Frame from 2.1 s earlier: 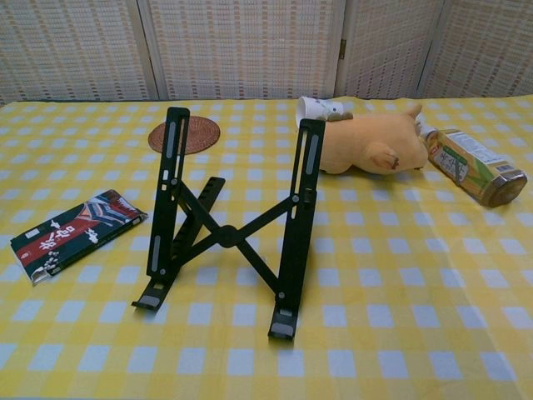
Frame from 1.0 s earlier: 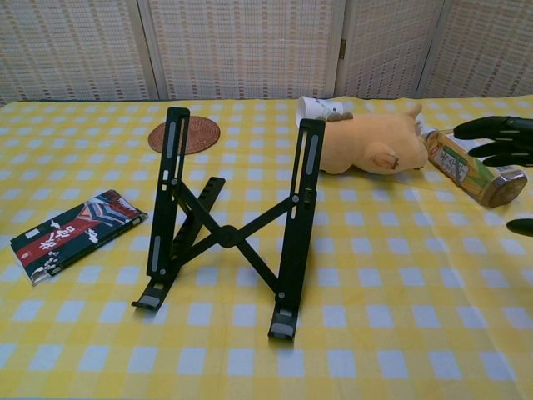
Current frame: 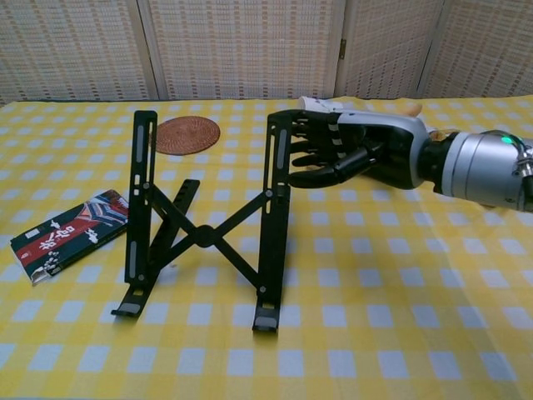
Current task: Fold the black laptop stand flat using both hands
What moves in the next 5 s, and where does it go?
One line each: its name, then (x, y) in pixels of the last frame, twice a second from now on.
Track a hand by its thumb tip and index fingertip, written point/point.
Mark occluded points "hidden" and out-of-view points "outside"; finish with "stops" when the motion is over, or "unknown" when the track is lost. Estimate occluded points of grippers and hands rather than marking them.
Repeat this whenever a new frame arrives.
black folding laptop stand: (204, 223) (186, 223) (170, 234) (162, 243) (163, 243) (164, 240) (167, 239) stops
left robot hand: outside outside outside (33, 274)/(61, 198) (75, 291)/(104, 224) (100, 286)/(121, 235) (102, 282)/(120, 237) (103, 281)/(120, 239) (104, 280)/(120, 239) (106, 278)/(121, 238) (108, 277)/(122, 238)
right robot hand: (289, 179)/(269, 119) (272, 168)/(241, 101) (311, 209)/(240, 106) (333, 251)/(242, 122) (342, 254)/(253, 127) (344, 244)/(262, 126) (347, 239)/(268, 124) (344, 246)/(272, 136) (319, 262)/(257, 159) (284, 274)/(234, 182) (278, 270)/(240, 199)

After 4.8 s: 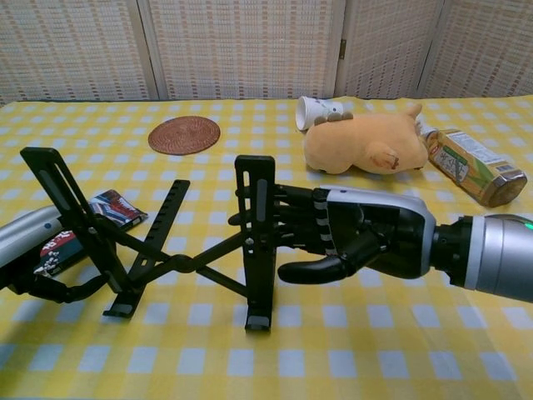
black folding laptop stand: (170, 240) (171, 242) (171, 243) (170, 244) (172, 241) (194, 244) (207, 251) (207, 252) (207, 252) (209, 253) (218, 253)
left robot hand: (107, 277)/(122, 238) (108, 277)/(122, 238) (106, 277)/(123, 239) (95, 275)/(121, 230) (56, 262)/(90, 198) (26, 232)/(61, 159) (59, 213)/(98, 152) (103, 218)/(154, 166) (117, 234)/(173, 180) (135, 235)/(187, 180) (159, 231)/(210, 175)
right robot hand: (279, 273)/(236, 193) (275, 267)/(247, 208) (286, 272)/(256, 207) (292, 275)/(250, 182) (254, 244)/(230, 148) (255, 176)/(256, 91) (303, 127)/(299, 30) (345, 147)/(316, 35) (361, 172)/(322, 57) (366, 178)/(328, 65) (371, 193)/(330, 87)

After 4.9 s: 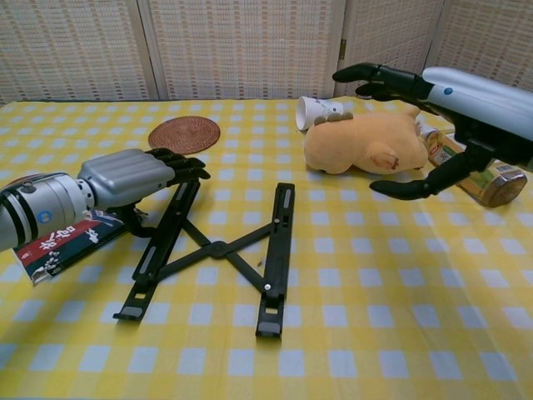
black folding laptop stand: (217, 253) (224, 252) (231, 252) (233, 252) (232, 252) stops
left robot hand: (157, 233)/(208, 177) (168, 225)/(218, 170) (176, 223)/(222, 171) (178, 224)/(220, 174) (177, 225)/(217, 175) (177, 227)/(218, 177) (184, 229)/(223, 181) (192, 235)/(232, 186) (163, 224)/(205, 160) (126, 209)/(166, 134) (104, 200)/(138, 123)
right robot hand: (371, 186)/(333, 78) (373, 220)/(318, 126) (351, 244)/(304, 188) (321, 269)/(286, 236) (305, 282)/(270, 251) (296, 282)/(260, 254) (281, 282)/(246, 254) (269, 280)/(234, 253) (268, 283)/(196, 233) (286, 288)/(188, 237) (287, 279)/(192, 245)

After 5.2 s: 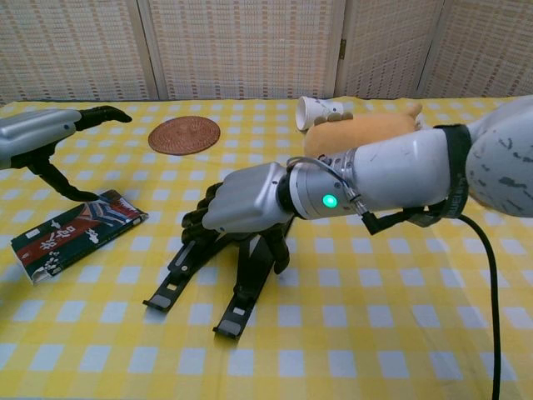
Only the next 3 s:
left robot hand: (98, 198)/(131, 120) (85, 196)/(116, 118) (82, 196)/(113, 116) (80, 192)/(111, 110) (75, 180)/(107, 97) (0, 146)/(19, 62) outside
right robot hand: (277, 271)/(187, 242) (266, 271)/(170, 244) (258, 270)/(174, 247) (257, 262)/(179, 235) (267, 252)/(167, 204) (398, 168)/(321, 79) outside

